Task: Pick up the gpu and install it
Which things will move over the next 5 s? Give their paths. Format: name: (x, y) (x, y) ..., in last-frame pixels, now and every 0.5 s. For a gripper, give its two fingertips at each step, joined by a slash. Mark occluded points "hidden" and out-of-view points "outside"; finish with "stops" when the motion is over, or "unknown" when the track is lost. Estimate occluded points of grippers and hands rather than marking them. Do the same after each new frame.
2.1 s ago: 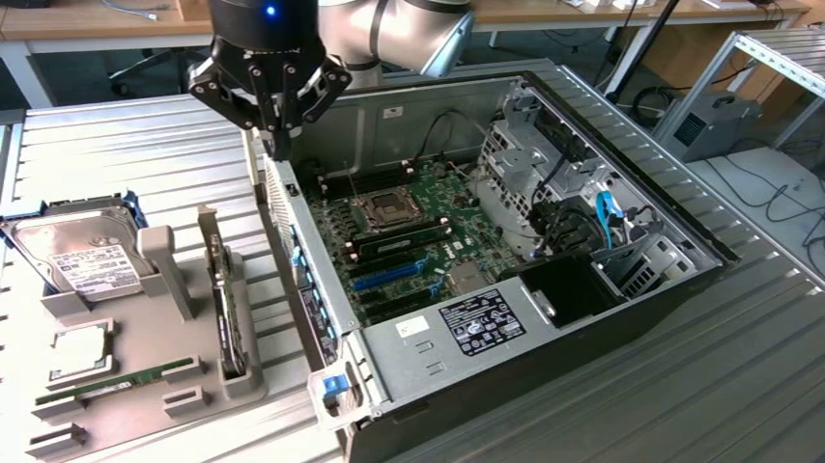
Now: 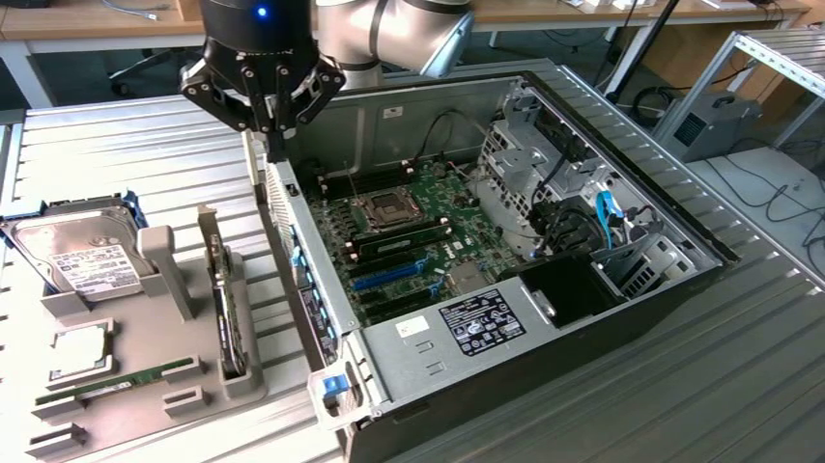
gripper: (278, 156)/(277, 156) (277, 156)/(276, 156) (276, 157)/(275, 157) (275, 157)/(274, 157) (273, 157)/(272, 157) (251, 164)/(251, 164) (239, 172)/(239, 172) (241, 176)/(240, 176) (242, 179)/(241, 179) stops

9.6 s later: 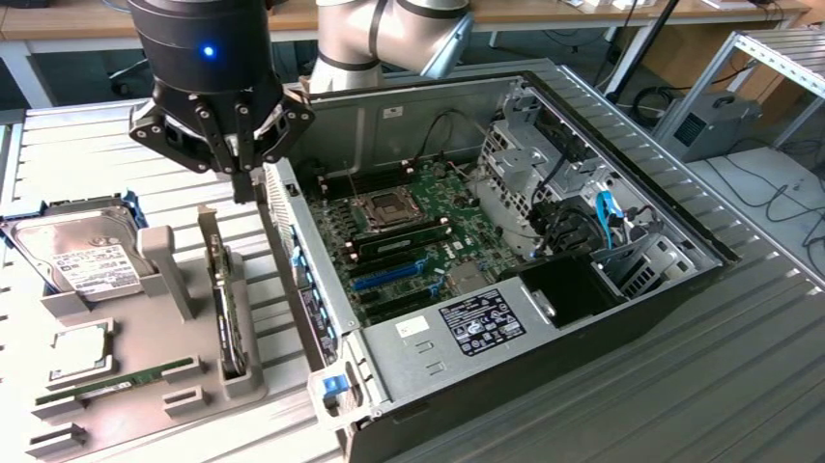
gripper: (247, 196)/(246, 196) (247, 197)/(247, 197) (248, 199)/(247, 199) (249, 201)/(248, 201) (249, 203)/(249, 203) (250, 205)/(249, 205) (250, 207)/(250, 207) (251, 208)/(250, 209) stops

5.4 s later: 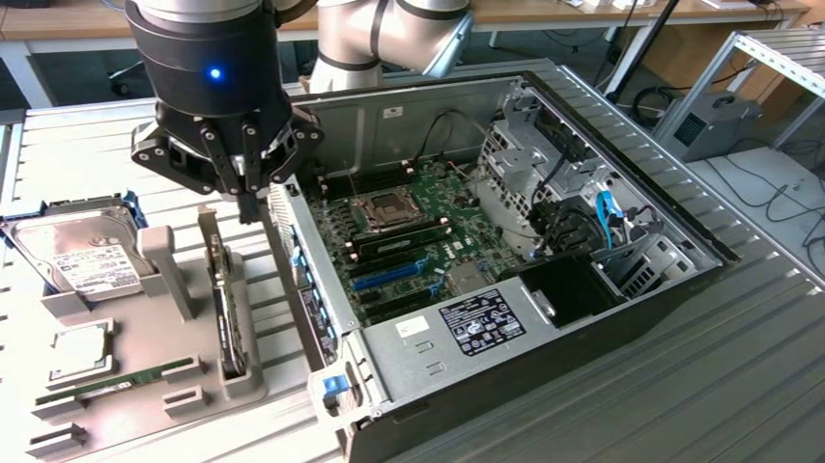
gripper: (253, 216)/(252, 216) (254, 217)/(253, 218) (254, 219)/(254, 219) (255, 222)/(254, 222) (256, 225)/(255, 225) (257, 228)/(256, 228) (258, 231)/(257, 231) (259, 236)/(259, 236) (261, 240)/(260, 240) (262, 243)/(261, 243) (263, 246)/(262, 246)

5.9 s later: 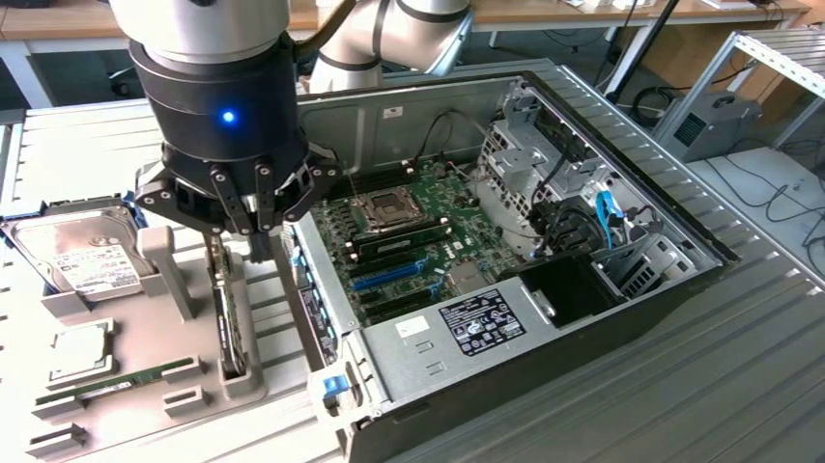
gripper: (265, 253)/(264, 254) (266, 257)/(265, 258) (268, 262)/(267, 262) (269, 267)/(268, 267) (271, 271)/(270, 271) (272, 275)/(271, 276) (273, 280)/(272, 280) (275, 284)/(274, 285) (276, 290)/(275, 290) (278, 295)/(277, 296) (280, 301)/(279, 301)

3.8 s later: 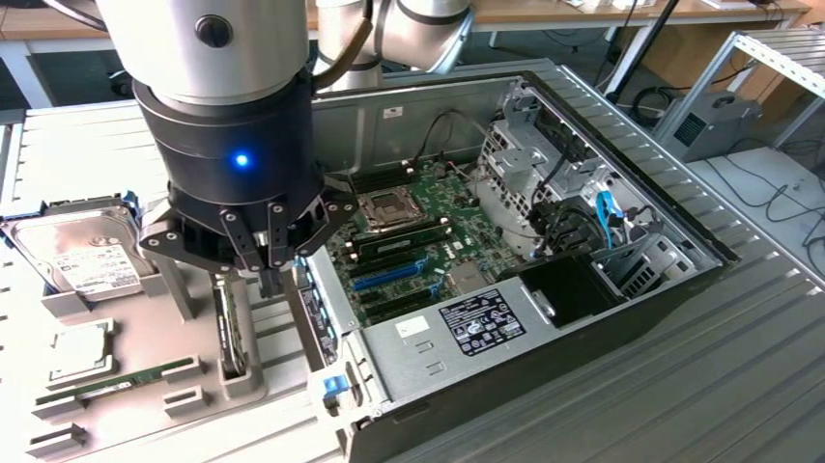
gripper: (275, 288)/(275, 288) (277, 293)/(277, 294) (279, 299)/(278, 299) (280, 302)/(279, 302) (280, 302)/(279, 303) (274, 304)/(273, 304) (266, 303)/(265, 303) (256, 297)/(255, 298) (249, 285)/(248, 286) (242, 274)/(242, 274) (234, 269)/(233, 269)

